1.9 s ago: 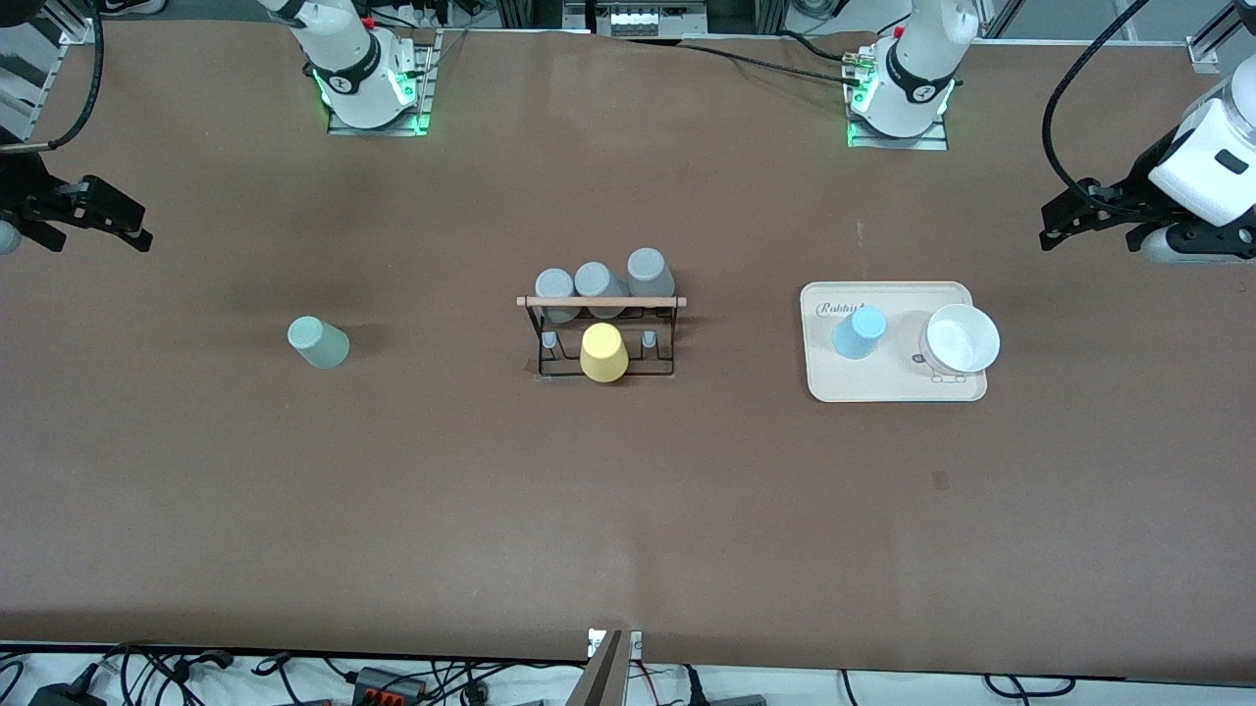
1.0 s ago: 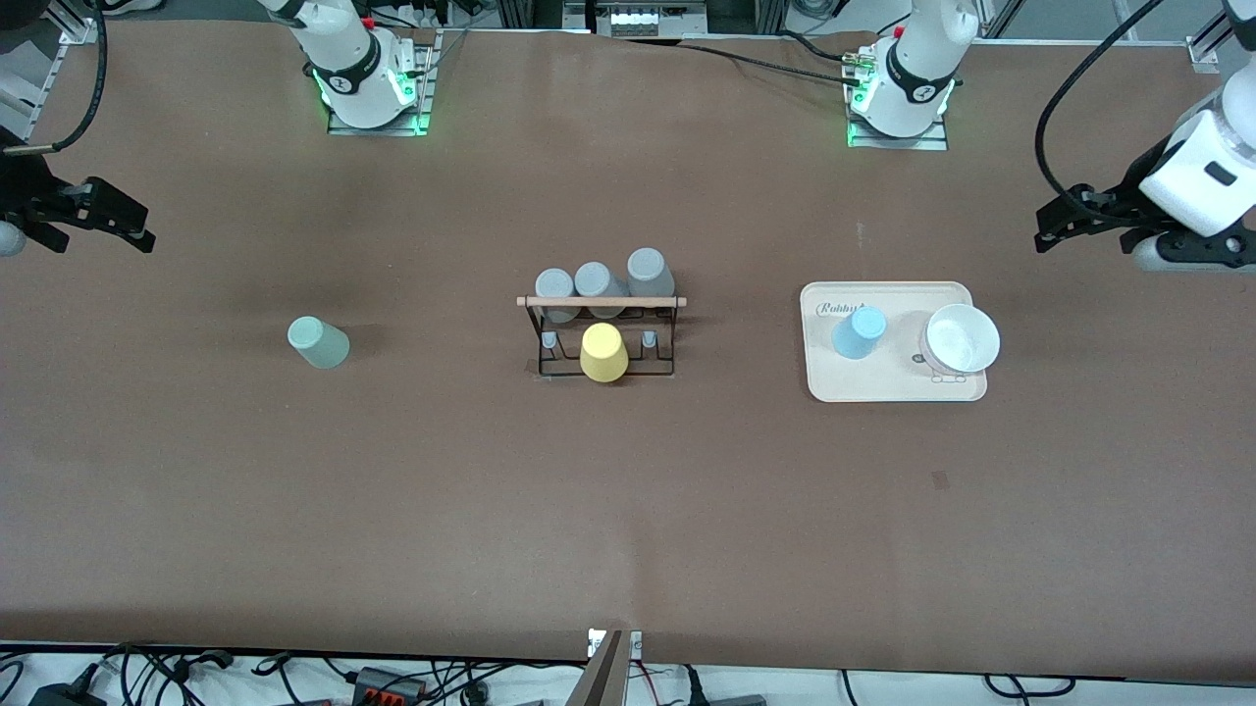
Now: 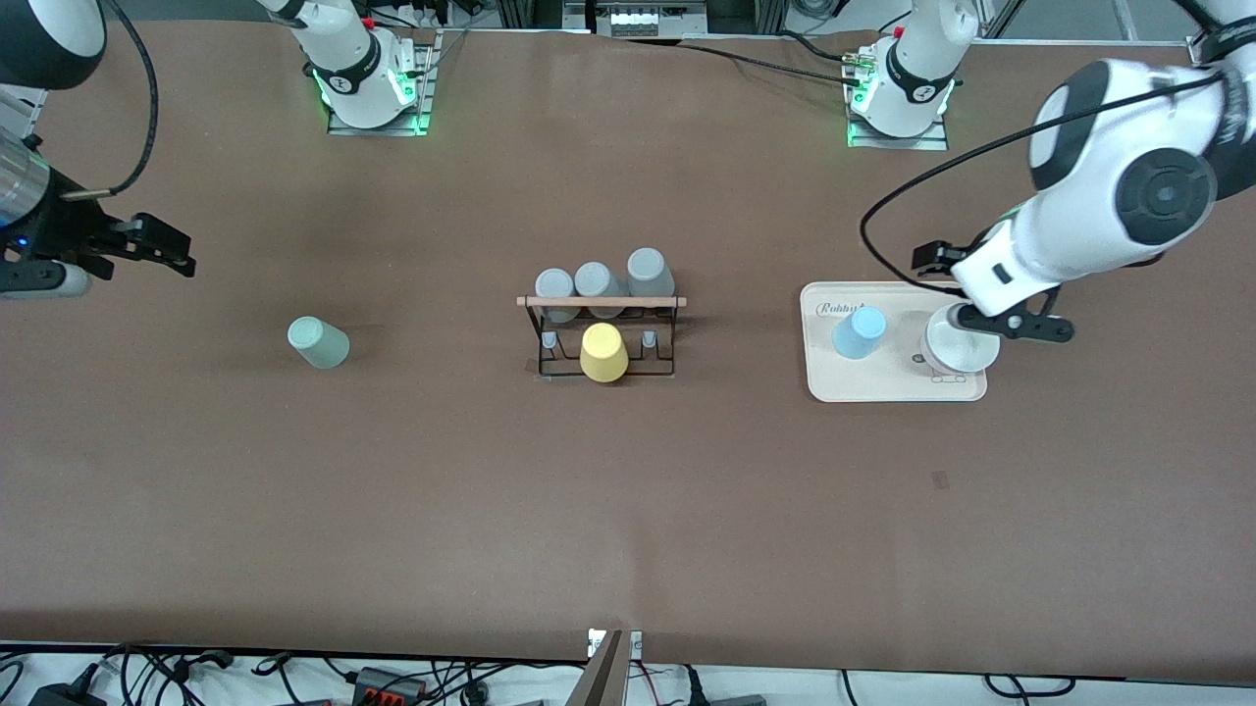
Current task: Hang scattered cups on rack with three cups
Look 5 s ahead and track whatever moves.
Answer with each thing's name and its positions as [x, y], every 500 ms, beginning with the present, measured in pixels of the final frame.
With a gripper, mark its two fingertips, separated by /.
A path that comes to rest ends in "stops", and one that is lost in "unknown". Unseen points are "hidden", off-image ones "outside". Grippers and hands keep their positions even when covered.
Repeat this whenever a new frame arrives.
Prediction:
light blue cup: [860, 331] [860, 331] [860, 331] [860, 331] [862, 333] [868, 344] [862, 351] [758, 351] [671, 342] [653, 334] [650, 337]
robot's left gripper: [922, 270]/[988, 280] [851, 311]/[909, 320] [840, 324]/[894, 333] [846, 326]/[899, 334] [850, 326]/[893, 333] [854, 332]/[890, 338] [855, 337]/[899, 343] [742, 338]/[785, 329] [662, 336]/[700, 320] [641, 324]/[680, 310] [640, 329]/[677, 315]
robot's right gripper: [114, 273]/[189, 271] [140, 290]/[211, 288] [155, 303]/[224, 300] [181, 318]/[246, 315] [206, 334]/[267, 330] [239, 336]/[296, 334] [253, 342]/[307, 341] [266, 340]/[317, 343] [272, 336]/[323, 341] [282, 341]/[332, 346] [288, 341]/[335, 346]

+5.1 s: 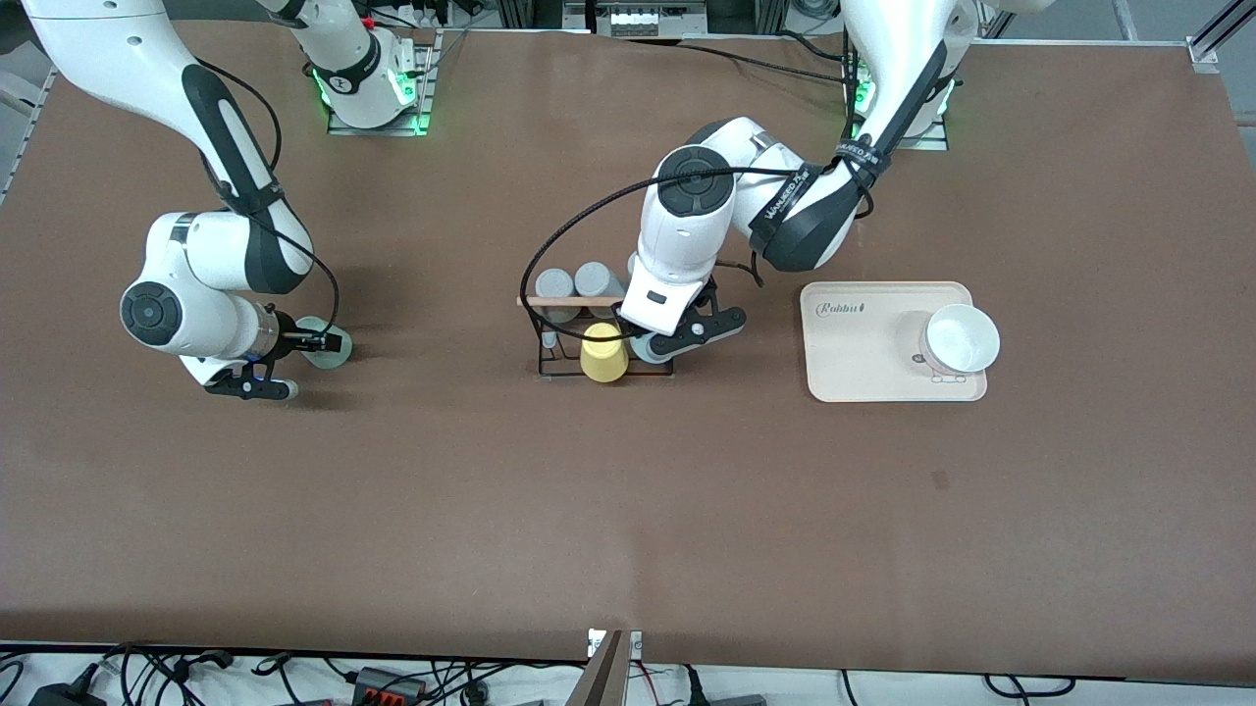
mint green cup: [322, 341] [324, 345] [338, 361] [342, 363] [374, 360] [456, 345] [514, 348] [542, 341] [548, 340] stops
robot's left gripper: [638, 331]/[675, 317] [632, 333]/[669, 321] [632, 336]/[672, 322] [630, 342]/[686, 327] [730, 314]/[797, 320] [904, 296]/[981, 311] [1023, 273]/[1098, 281] [1055, 262]/[1134, 270] [1049, 251]/[1128, 259] [1059, 243]/[1140, 251] [1064, 242]/[1144, 249]
robot's right gripper: [293, 341]/[333, 345] [297, 344]/[332, 348] [307, 359]/[347, 362] [312, 361]/[352, 364] [344, 360]/[384, 363] [429, 339]/[469, 348] [488, 341]/[525, 359] [519, 328]/[553, 349] [523, 329]/[557, 350] [525, 331]/[558, 352] [519, 328]/[566, 359]

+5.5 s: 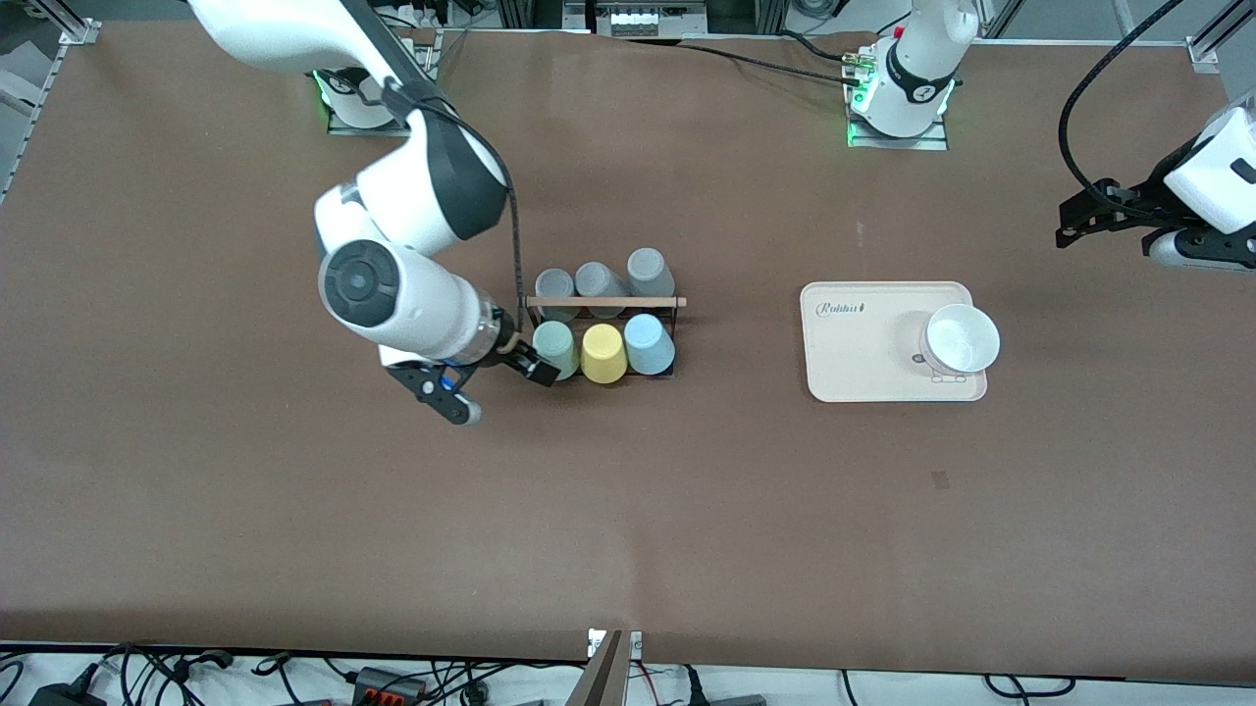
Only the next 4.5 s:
robot's right gripper: [498, 336]/[546, 370] [378, 361]/[432, 391] [246, 347]/[312, 365] [59, 328]/[144, 325] [60, 296]/[141, 295] [79, 258]/[157, 259] [80, 261]/[157, 262] [74, 262]/[150, 264] [79, 262]/[155, 264] [87, 259]/[164, 260]

